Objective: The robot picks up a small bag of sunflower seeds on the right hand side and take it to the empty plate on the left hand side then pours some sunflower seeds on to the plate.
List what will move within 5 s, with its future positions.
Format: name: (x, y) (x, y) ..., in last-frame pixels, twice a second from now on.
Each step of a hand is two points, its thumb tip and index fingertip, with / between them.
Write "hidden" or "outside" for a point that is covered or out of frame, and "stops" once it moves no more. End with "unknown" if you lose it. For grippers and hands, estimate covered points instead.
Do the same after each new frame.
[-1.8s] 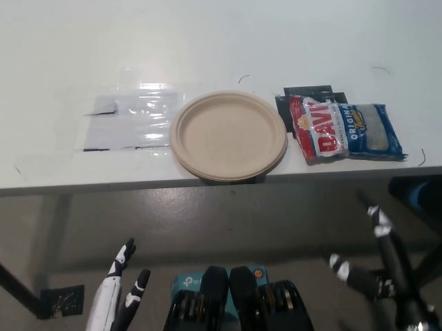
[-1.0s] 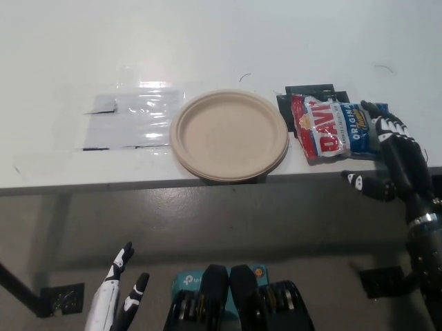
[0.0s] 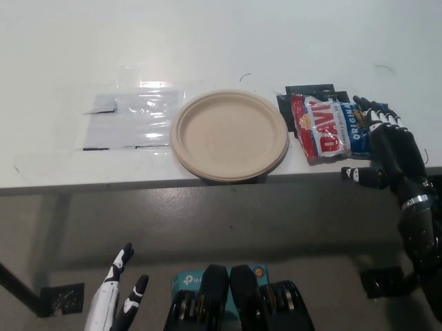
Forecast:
red, white and blue sunflower seed bag: (345, 130) (345, 130) (345, 130) (345, 130) (344, 116) (331, 110) (317, 114) (303, 120) (293, 124) (293, 121) (286, 104)
pile of sunflower seeds: hidden hidden hidden hidden hidden hidden (258, 121) (252, 122) (246, 124) stops
left robot hand: (145, 277)/(130, 244) (144, 277)/(129, 244) (144, 278)/(129, 246) (143, 278)/(127, 245) (141, 279)/(125, 247) (138, 281)/(122, 248) (136, 281)/(120, 249) (136, 281)/(120, 247) (136, 279)/(120, 246) (137, 274)/(122, 240) (139, 272)/(123, 238)
right robot hand: (343, 170)/(355, 97) (345, 163)/(358, 91) (344, 167)/(355, 96) (343, 160)/(358, 95) (341, 141)/(354, 104) (325, 126)/(334, 101) (311, 124)/(322, 101) (298, 130)/(308, 102) (290, 139)/(286, 99) (299, 137)/(282, 98) (296, 119)/(283, 88)

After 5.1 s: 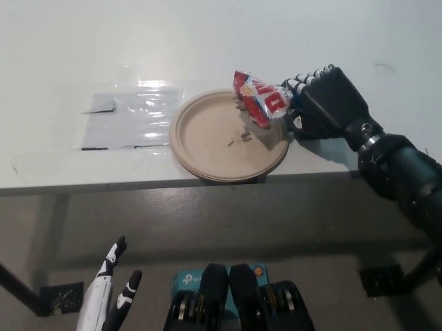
red, white and blue sunflower seed bag: (284, 101) (280, 112) (280, 115) (282, 113) (287, 99) (299, 94) (305, 100) (319, 111) (328, 111) (330, 113) (329, 118)
pile of sunflower seeds: (247, 126) (244, 136) (243, 145) (242, 147) (242, 144) stops
left robot hand: (139, 272)/(124, 238) (139, 271)/(124, 237) (139, 273)/(124, 238) (140, 274)/(124, 239) (142, 278)/(126, 243) (143, 283)/(128, 248) (143, 285)/(127, 251) (142, 290)/(125, 255) stops
right robot hand: (294, 115)/(282, 85) (291, 127)/(278, 100) (290, 128)/(274, 107) (291, 126)/(274, 108) (297, 112)/(282, 86) (304, 110)/(297, 65) (308, 116)/(301, 66) (320, 129)/(308, 95) (328, 129)/(315, 91) (319, 135)/(306, 93) (305, 151)/(293, 106)

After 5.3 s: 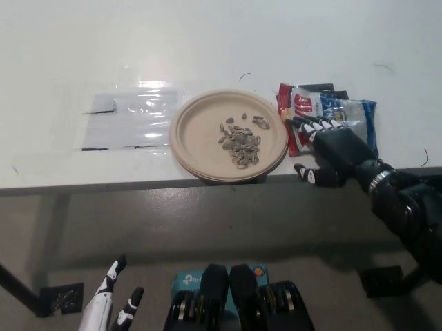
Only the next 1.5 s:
red, white and blue sunflower seed bag: (327, 123) (331, 132) (329, 132) (324, 130)
left robot hand: (140, 288)/(124, 256) (139, 286)/(123, 253) (140, 276)/(124, 243) (144, 257)/(128, 221)
right robot hand: (296, 166)/(286, 121) (298, 202)/(283, 130) (298, 216)/(300, 118) (294, 292)/(321, 192)

